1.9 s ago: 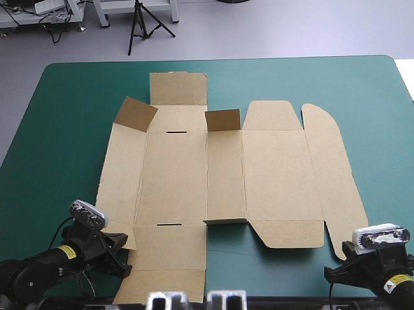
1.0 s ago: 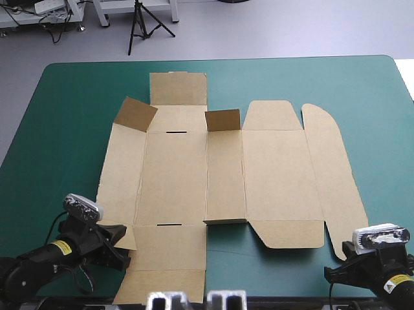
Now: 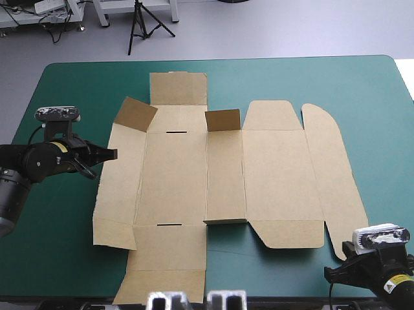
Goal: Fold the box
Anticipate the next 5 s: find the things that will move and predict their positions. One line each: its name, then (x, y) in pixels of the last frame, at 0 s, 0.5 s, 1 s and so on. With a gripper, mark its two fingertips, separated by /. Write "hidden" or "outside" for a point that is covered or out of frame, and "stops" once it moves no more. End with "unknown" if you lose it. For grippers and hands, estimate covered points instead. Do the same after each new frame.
brown cardboard box: (223, 182) (223, 182) (223, 182) (223, 182) (224, 182) (219, 172) (211, 156) (234, 169) (245, 182) (236, 190) (230, 180)
left gripper: (117, 154)/(109, 154) (111, 158)/(107, 163) (104, 163)/(104, 172) (112, 178)/(107, 186) (126, 193)/(117, 199) (126, 173)/(120, 178) (119, 138)/(118, 141) (157, 110)/(155, 113) (189, 100)/(189, 103) (205, 100)/(205, 103) (204, 97)/(204, 101)
right gripper: (325, 272)/(343, 245) (325, 272)/(343, 245) (325, 272)/(343, 245) (325, 272)/(343, 245) (325, 272)/(343, 245) (325, 272)/(343, 245) (325, 272)/(343, 245) (325, 272)/(343, 245) (325, 272)/(343, 245) (325, 269)/(343, 243) (333, 259)/(352, 230)

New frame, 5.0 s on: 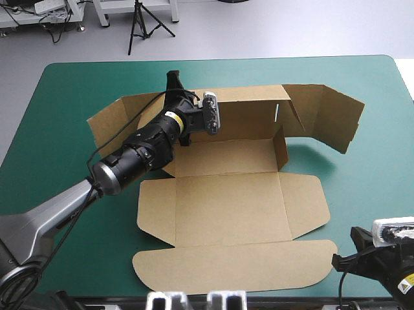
brown cardboard box: (230, 180) (233, 182) (237, 181) (242, 176) (237, 178) (233, 184) (230, 187) (229, 187) (229, 187) (228, 187) (231, 184)
left gripper: (204, 97)/(204, 101) (206, 106)/(206, 110) (204, 103)/(204, 107) (205, 100)/(205, 104) (205, 100)/(205, 104) (209, 106)/(209, 110) (211, 110)/(211, 114) stops
right gripper: (333, 260)/(352, 231) (340, 197)/(361, 171) (325, 96)/(344, 84) (306, 67)/(322, 63) (301, 81)/(313, 83) (307, 115)/(317, 114) (308, 146)/(315, 139) (306, 160)/(312, 158) (304, 160)/(313, 171) (296, 157)/(305, 172) (288, 150)/(295, 165)

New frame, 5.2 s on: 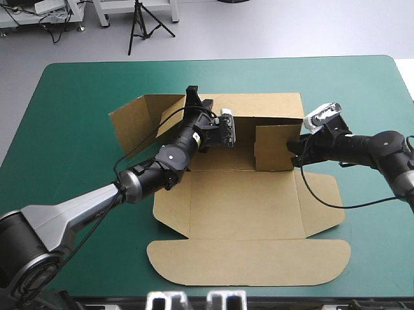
brown cardboard box: (234, 181) (237, 176) (237, 176) (240, 178) (244, 182) (246, 184) (242, 188) (236, 193) (232, 191) stops
left gripper: (213, 108)/(213, 112) (211, 107)/(211, 110) (212, 107)/(212, 111) (224, 113)/(224, 122) (239, 121)/(238, 136) (235, 116)/(236, 136) (153, 90)/(156, 109) (96, 111)/(91, 116) (101, 121)/(96, 124) (104, 124)/(99, 127) (81, 114)/(80, 118)
right gripper: (287, 145)/(292, 161) (281, 134)/(285, 148) (288, 128)/(287, 144) (289, 128)/(287, 144) (289, 129)/(287, 144) (288, 129)/(287, 144) (283, 128)/(284, 137) (273, 124)/(281, 128) (266, 121)/(275, 125) (264, 111)/(272, 116) (266, 90)/(275, 96)

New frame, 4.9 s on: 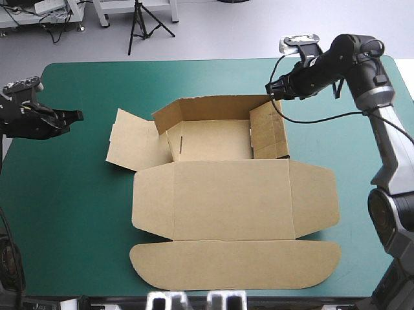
brown cardboard box: (229, 191) (229, 191) (226, 191) (223, 188) (221, 167) (219, 147) (227, 141) (240, 141) (245, 141) (245, 142) (245, 144)
left gripper: (82, 114)/(81, 118) (78, 115)/(77, 119) (72, 115)/(71, 119) (69, 113)/(68, 117) (80, 101)/(79, 105) (91, 89)/(91, 93) (115, 89)/(115, 92) (144, 92)/(144, 96) (159, 99)/(159, 102) (164, 106)/(164, 110) (160, 99)/(160, 103)
right gripper: (266, 88)/(274, 94) (267, 101)/(278, 111) (261, 106)/(273, 118) (258, 108)/(270, 120) (271, 92)/(282, 100) (285, 76)/(294, 80) (291, 71)/(300, 73) (294, 70)/(303, 72) (288, 70)/(297, 73) (283, 71)/(292, 74) (283, 74)/(293, 76)

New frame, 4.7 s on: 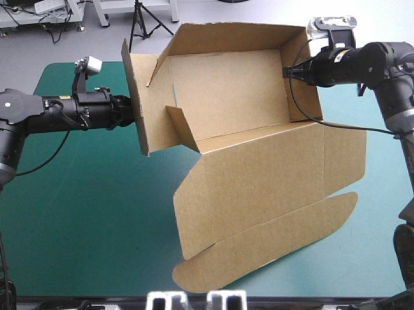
brown cardboard box: (245, 143) (245, 145) (245, 147) (245, 149) (243, 152) (230, 143) (212, 130) (214, 125) (218, 128) (221, 132) (225, 133)
left gripper: (166, 108)/(166, 112) (157, 94)/(158, 99) (149, 81)/(150, 85) (126, 66)/(128, 71) (62, 53)/(65, 58) (68, 74)/(70, 79) (70, 82)/(71, 86) (104, 76)/(105, 81) (120, 80)/(120, 84) (132, 83)/(132, 87) (138, 85)/(138, 89)
right gripper: (283, 72)/(292, 74) (284, 74)/(293, 77) (285, 77)/(294, 79) (287, 80)/(296, 82) (291, 81)/(300, 83) (299, 76)/(308, 78) (294, 67)/(303, 68) (278, 60)/(287, 62) (274, 62)/(283, 64) (270, 65)/(279, 67) (269, 66)/(278, 68)

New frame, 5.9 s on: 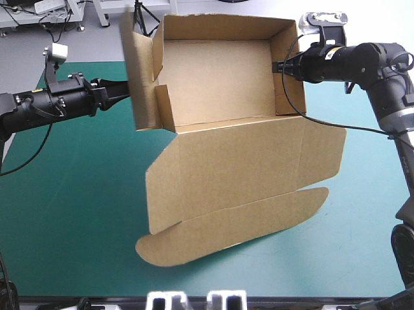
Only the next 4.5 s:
brown cardboard box: (233, 132) (237, 147) (236, 148) (234, 155) (225, 146) (217, 138) (224, 141) (237, 144) stops
left gripper: (138, 85)/(138, 89) (139, 84)/(139, 89) (131, 80)/(133, 85) (96, 62)/(98, 67) (83, 77)/(84, 81) (98, 82)/(99, 86) (124, 81)/(124, 86) (147, 85)/(148, 90) (154, 88)/(154, 93) (157, 90)/(157, 96)
right gripper: (272, 67)/(281, 69) (272, 73)/(281, 75) (272, 75)/(281, 77) (273, 79)/(283, 81) (280, 75)/(289, 77) (279, 68)/(288, 70) (275, 68)/(284, 70) (273, 68)/(282, 70) (272, 69)/(281, 71) (270, 70)/(279, 72)

